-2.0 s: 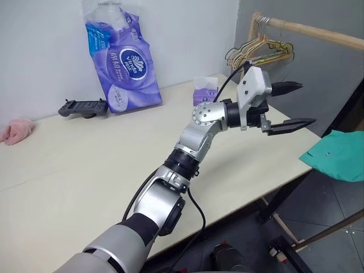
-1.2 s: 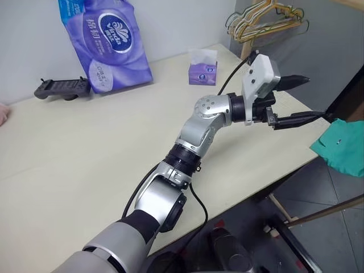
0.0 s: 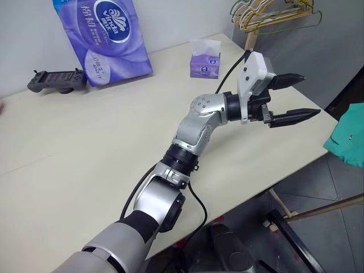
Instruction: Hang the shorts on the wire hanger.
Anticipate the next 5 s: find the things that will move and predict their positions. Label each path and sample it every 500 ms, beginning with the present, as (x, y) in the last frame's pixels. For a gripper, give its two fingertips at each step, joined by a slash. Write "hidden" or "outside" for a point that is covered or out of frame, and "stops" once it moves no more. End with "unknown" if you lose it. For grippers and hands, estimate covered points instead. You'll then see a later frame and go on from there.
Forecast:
green shorts with orange drawstring: (350, 135) (350, 138) (351, 141) (350, 142) (349, 142) (340, 138) (318, 126) (290, 112) (277, 115) (273, 115) (266, 112)
green wire hanger: hidden hidden hidden hidden hidden hidden (332, 105) (287, 104) (263, 97) (256, 94) (250, 93)
left gripper: (305, 78)/(321, 110) (305, 80)/(320, 113) (304, 78)/(319, 112) (302, 78)/(317, 112) (298, 76)/(313, 109) (291, 66)/(306, 98) (271, 61)/(280, 95) (240, 70)/(236, 107) (237, 94)/(229, 125) (229, 86)/(227, 112) (227, 97)/(225, 106)
right gripper: outside outside outside outside outside outside (328, 117)/(327, 121) (293, 108)/(293, 113) (271, 98)/(271, 103) (268, 97)/(268, 101) (263, 94)/(263, 99)

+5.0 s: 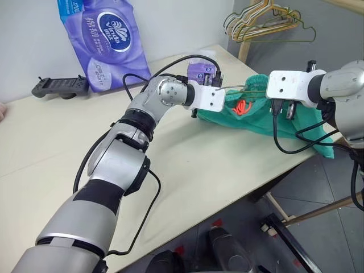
green shorts with orange drawstring: (266, 112) (266, 113) (263, 115) (263, 116) (263, 115) (262, 118) (260, 120) (258, 126) (261, 129) (263, 134) (264, 134)
green wire hanger: (250, 93) (248, 97) (245, 100) (246, 101) (245, 102) (247, 107) (248, 112) (254, 122) (257, 123) (255, 126) (249, 126)
left gripper: (227, 97)/(225, 106) (231, 100)/(229, 106) (226, 100)/(225, 106) (228, 101)/(227, 107) (226, 101)/(225, 107) (219, 96)/(218, 109) (210, 89)/(209, 112) (204, 80)/(201, 112) (207, 92)/(205, 123) (208, 100)/(206, 130) (216, 113)/(213, 138)
right gripper: (263, 94)/(263, 99) (266, 92)/(265, 105) (289, 93)/(282, 120) (286, 106)/(283, 130) (280, 106)/(279, 119) (283, 112)/(282, 118) (289, 117)/(288, 122) (296, 126)/(295, 130) (302, 128)/(301, 133) (302, 130)/(301, 135) (298, 127)/(297, 132)

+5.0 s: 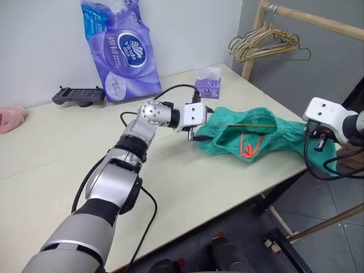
green shorts with orange drawstring: (264, 134) (263, 139) (262, 141) (261, 142) (259, 143) (255, 144) (253, 144) (251, 144) (281, 140) (333, 149) (353, 175)
green wire hanger: (249, 126) (235, 128) (233, 128) (234, 124) (238, 123) (239, 124) (240, 127) (246, 128) (298, 121) (348, 118) hidden
left gripper: (216, 113)/(213, 138) (220, 125)/(217, 146) (218, 129)/(217, 140) (220, 130)/(220, 136) (222, 128)/(221, 134) (218, 124)/(217, 134) (210, 116)/(209, 134) (197, 115)/(195, 139) (214, 100)/(221, 127) (264, 100)/(279, 127) (282, 92)/(301, 119)
right gripper: (298, 127)/(297, 132) (286, 118)/(285, 122) (281, 123)/(280, 128) (279, 119)/(275, 139) (266, 117)/(263, 139) (264, 128)/(263, 142) (264, 130)/(263, 139) (268, 134)/(268, 139) (310, 144)/(308, 149) (348, 151)/(346, 157) outside

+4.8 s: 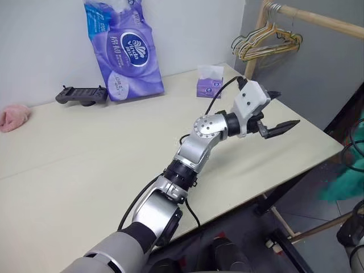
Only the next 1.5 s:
green shorts with orange drawstring: (355, 173) (349, 176) (343, 179) (321, 182)
left gripper: (282, 94)/(300, 121) (282, 89)/(301, 116) (282, 83)/(302, 111) (271, 80)/(291, 105)

